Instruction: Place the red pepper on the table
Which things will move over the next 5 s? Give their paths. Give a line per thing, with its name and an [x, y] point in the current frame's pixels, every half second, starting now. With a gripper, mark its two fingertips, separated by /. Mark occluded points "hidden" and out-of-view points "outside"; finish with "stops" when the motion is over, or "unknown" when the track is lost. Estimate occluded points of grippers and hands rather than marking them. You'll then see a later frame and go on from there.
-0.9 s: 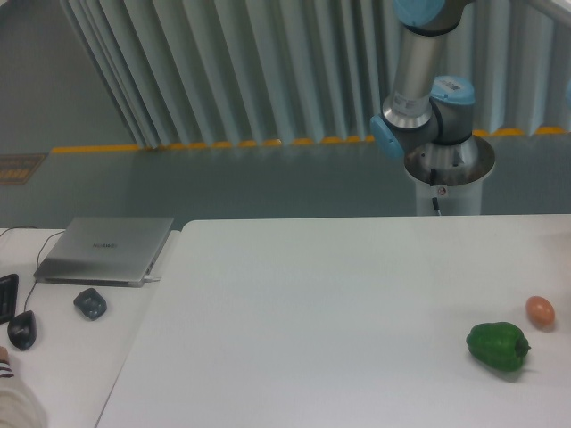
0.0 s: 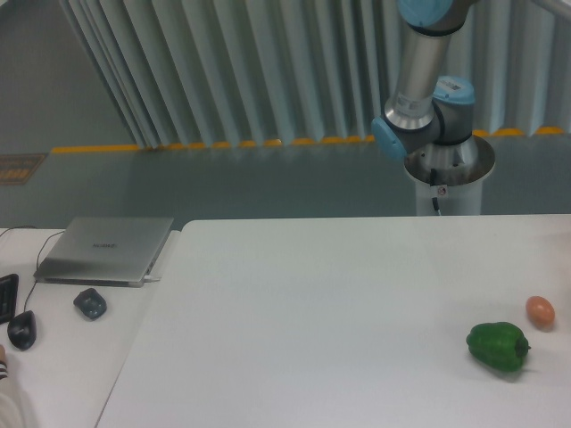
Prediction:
gripper: outside outside outside outside outside outside outside outside outside outside [526, 230]/[495, 221]

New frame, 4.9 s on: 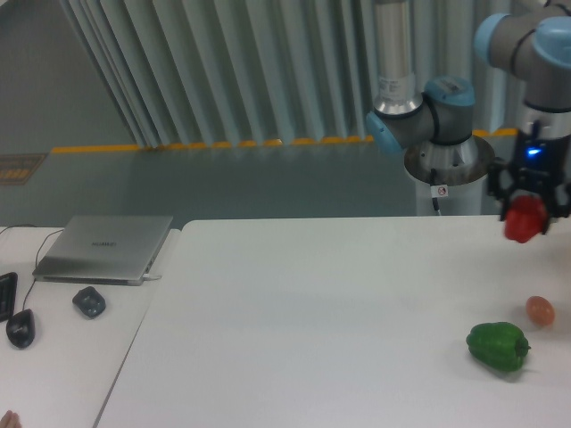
red bell pepper: [525, 219] [457, 254] [434, 292] [426, 319] [426, 325] stops
gripper: [537, 228]/[506, 219] [468, 267]/[440, 255] [449, 307]/[422, 294] [444, 332]/[418, 319] [443, 335]/[417, 322] [450, 340]/[414, 321] [445, 332]/[405, 312] [471, 310]/[429, 289] [537, 310]/[496, 282] outside/[549, 267] outside/[568, 264]

